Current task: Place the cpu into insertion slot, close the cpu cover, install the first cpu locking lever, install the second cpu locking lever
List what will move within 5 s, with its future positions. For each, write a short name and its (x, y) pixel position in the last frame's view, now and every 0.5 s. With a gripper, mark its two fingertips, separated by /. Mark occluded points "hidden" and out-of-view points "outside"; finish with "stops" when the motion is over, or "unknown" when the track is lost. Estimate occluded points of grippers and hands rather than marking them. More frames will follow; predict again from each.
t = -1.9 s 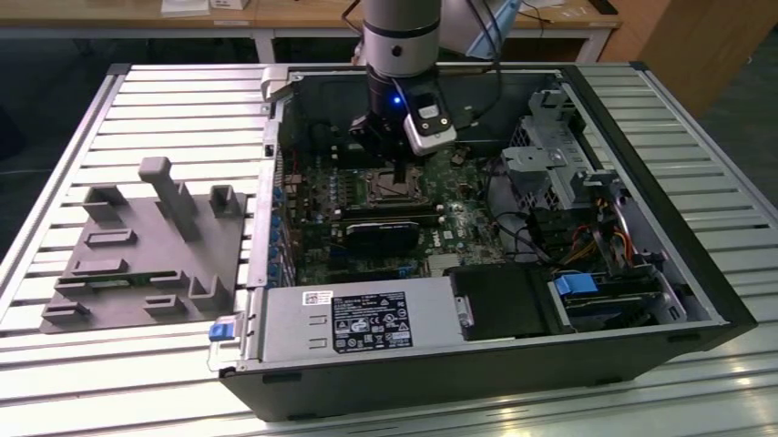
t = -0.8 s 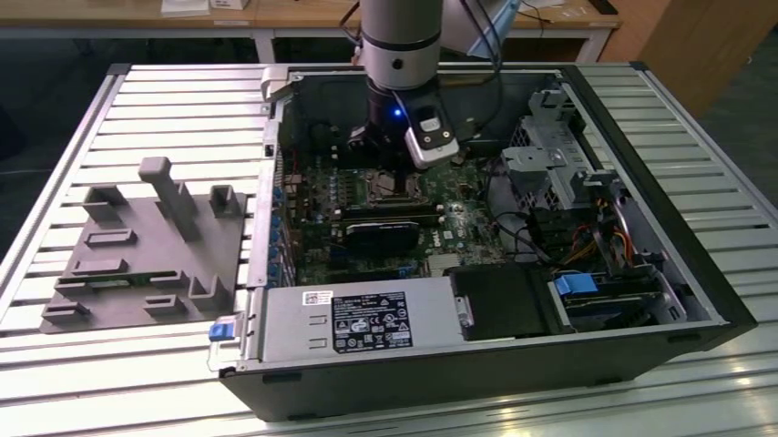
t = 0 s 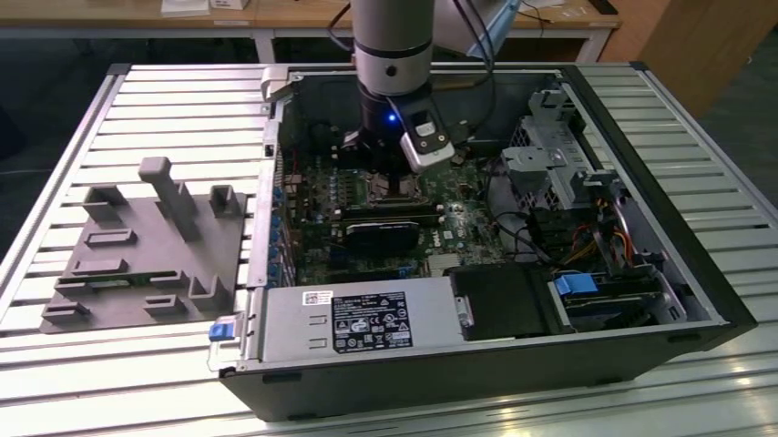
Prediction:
gripper: (396, 196)/(395, 196) (391, 196)/(391, 196) (389, 200)/(389, 200) (386, 202)/(386, 202) (384, 203)/(384, 203) (383, 204)/(383, 204) (382, 204)/(382, 204) (380, 205)/(380, 205) stops

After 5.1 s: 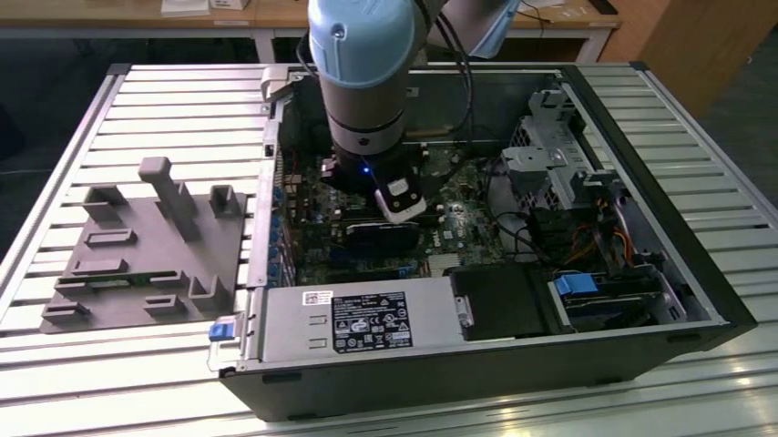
gripper: (374, 207)/(374, 207) (370, 206)/(370, 206) (368, 206)/(368, 206) (366, 206)/(366, 206) (366, 205)/(366, 205) (366, 204)/(366, 204) (366, 202)/(366, 202) (366, 196)/(366, 196) (366, 188)/(366, 188) stops

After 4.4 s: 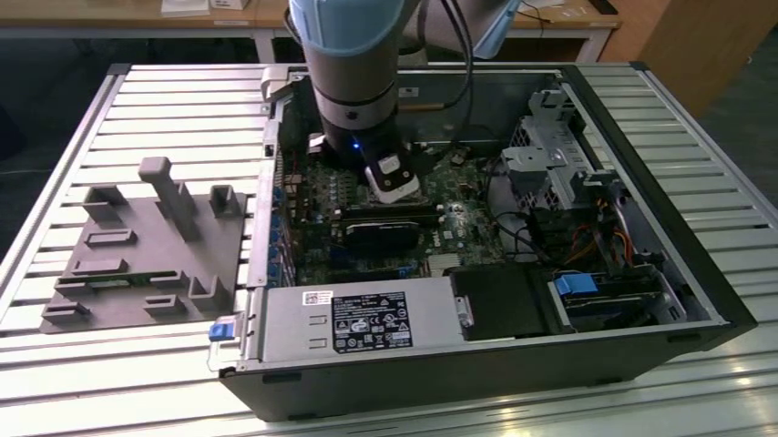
gripper: (366, 185)/(366, 185) (367, 187)/(367, 187) (373, 189)/(373, 189) (379, 190)/(379, 190) (387, 191)/(386, 191) (390, 192)/(390, 192) (390, 195)/(390, 195) (387, 198)/(387, 198) (384, 201)/(384, 201) stops

